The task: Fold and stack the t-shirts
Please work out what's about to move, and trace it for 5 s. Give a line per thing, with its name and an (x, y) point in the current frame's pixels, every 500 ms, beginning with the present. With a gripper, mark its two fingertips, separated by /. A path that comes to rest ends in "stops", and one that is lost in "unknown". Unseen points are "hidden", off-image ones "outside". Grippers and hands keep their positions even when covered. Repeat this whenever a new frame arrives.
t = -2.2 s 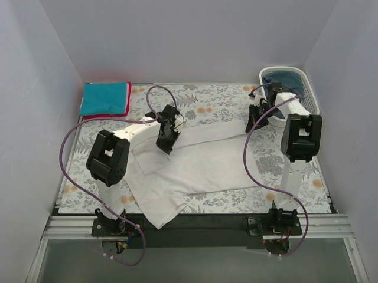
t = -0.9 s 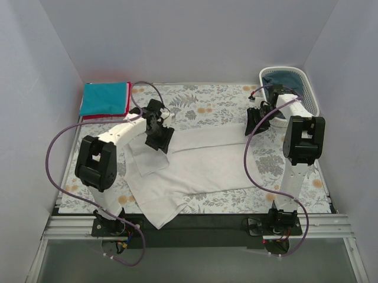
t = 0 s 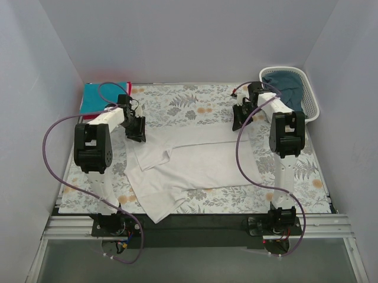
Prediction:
white t-shirt: (184, 163) (186, 147) (186, 147) (186, 147) (186, 147) (186, 147) (186, 147) (186, 148) (187, 151) (190, 147) (189, 140)
robot's left gripper: (141, 141)/(145, 141) (143, 120)/(152, 121) (140, 143)/(149, 148) (140, 151)/(149, 156) (137, 152)/(146, 157) (141, 168)/(146, 174) (143, 177)/(146, 184) (145, 182)/(146, 183) (140, 182)/(140, 183) (137, 158)/(137, 158) (139, 147)/(140, 148)
robot's right gripper: (234, 130)/(234, 130) (233, 119)/(239, 117) (244, 156)/(246, 151) (253, 171)/(254, 167) (253, 172)/(254, 168) (253, 168)/(253, 168) (253, 168)/(253, 168) (253, 168)/(253, 168) (256, 166)/(256, 166) (254, 153)/(254, 153) (252, 142)/(252, 142)

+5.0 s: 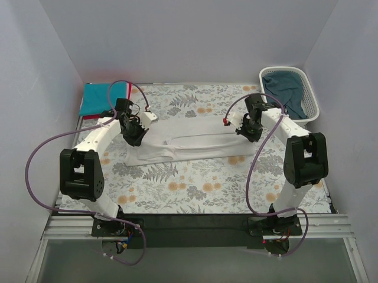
white t-shirt: (189, 140) (189, 139) (189, 139) (189, 139) (189, 141) (190, 149) stops
robot's left gripper: (139, 145)/(140, 145) (138, 141)/(138, 142) (132, 141)/(137, 144) (127, 152)/(134, 153) (128, 160)/(131, 161) (128, 168)/(133, 169) (133, 164)/(141, 167) (136, 169)/(143, 172) (139, 167)/(146, 170) (141, 167)/(147, 169) (142, 163)/(143, 163)
robot's right gripper: (252, 141)/(252, 141) (249, 135)/(249, 135) (248, 132)/(251, 127) (245, 141)/(249, 138) (243, 145)/(246, 143) (245, 149)/(249, 145) (194, 150)/(197, 146) (175, 162)/(178, 160) (172, 164)/(176, 162) stops

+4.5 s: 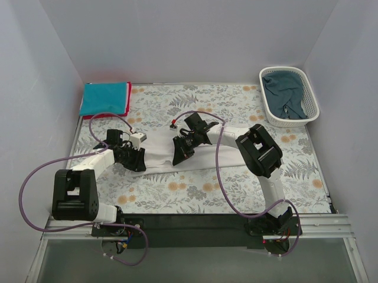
robot's left gripper: (142, 167)/(146, 169) (142, 162)/(143, 162) (143, 145)/(144, 145) (146, 136)/(147, 136) (145, 129)/(149, 130) (165, 149)/(169, 149) (169, 129)/(172, 130) (162, 119)/(166, 119) (156, 135)/(157, 135) (173, 118)/(174, 119) (170, 129)/(171, 129)
robot's right gripper: (173, 164)/(173, 164) (173, 164)/(173, 164) (180, 154)/(180, 154) (198, 161)/(198, 161) (210, 155)/(210, 155) (227, 138)/(227, 138) (225, 165)/(225, 165) (222, 149)/(222, 149) (223, 163)/(223, 163) (204, 174)/(204, 174) (199, 137)/(199, 137)

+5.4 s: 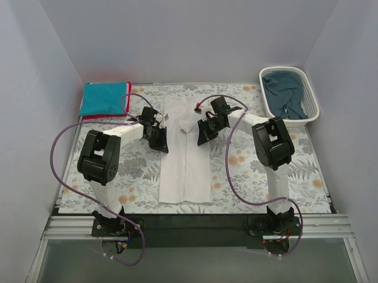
white t-shirt: (185, 152) (189, 137) (188, 132) stops
robot's left gripper: (168, 151)/(169, 151) (173, 139)/(173, 139) (160, 130)/(170, 131) (157, 118)/(167, 131) (169, 179)/(169, 190) (169, 176)/(170, 187) (169, 178)/(169, 188) (169, 178)/(170, 187) (169, 178)/(170, 187) (170, 176)/(170, 186) (171, 179)/(171, 183)
robot's right gripper: (198, 144)/(198, 144) (201, 131)/(201, 131) (202, 118)/(209, 114) (210, 128)/(215, 105) (211, 186)/(207, 174) (212, 186)/(209, 177) (214, 183)/(212, 175) (210, 179)/(207, 171) (213, 183)/(211, 175) (210, 177)/(210, 177) (210, 177)/(210, 177)

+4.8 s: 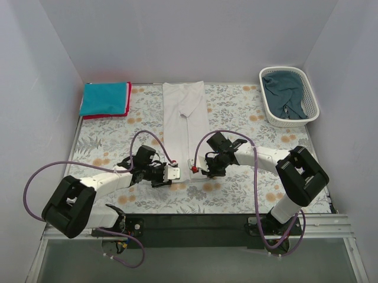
white t-shirt: (188, 132) (187, 136) (186, 137) (186, 130) (186, 124) (185, 121) (185, 121) (185, 121) (185, 121) (185, 122) (185, 129)
robot's left gripper: (171, 179)/(171, 184) (169, 181)/(169, 182) (168, 180)/(168, 181) (168, 147)/(168, 148) (166, 129)/(167, 129) (165, 123)/(166, 125) (159, 119)/(162, 125) (163, 152)/(166, 159) (164, 148)/(166, 156) (164, 151)/(165, 152) (164, 153)/(164, 154)
robot's right gripper: (210, 177)/(210, 177) (210, 179)/(210, 179) (211, 179)/(211, 179) (206, 148)/(206, 148) (203, 127)/(203, 127) (203, 124)/(203, 122) (208, 121)/(209, 112) (207, 157)/(206, 149) (207, 157)/(206, 149) (205, 150)/(205, 150) (208, 152)/(208, 152)

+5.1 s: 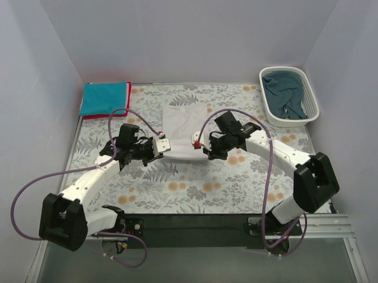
white t-shirt: (185, 133) (184, 158) (185, 155) (186, 163) (187, 187) (187, 189) (187, 192) (187, 194) (187, 193) (187, 190) (188, 185)
robot's left gripper: (163, 156)/(164, 157) (162, 165)/(162, 167) (164, 141)/(165, 142) (164, 161)/(164, 162) (164, 168)/(165, 174) (180, 170)/(181, 176) (186, 172)/(187, 179) (188, 179)/(188, 182) (188, 180)/(188, 181) (189, 172)/(190, 173) (191, 158)/(191, 160)
robot's right gripper: (209, 159)/(209, 159) (210, 168)/(210, 168) (206, 143)/(206, 143) (206, 160)/(206, 160) (202, 161)/(203, 157) (196, 163)/(197, 162) (203, 177)/(203, 177) (199, 165)/(199, 165) (190, 168)/(190, 167) (189, 171)/(189, 170) (189, 172)/(189, 171)

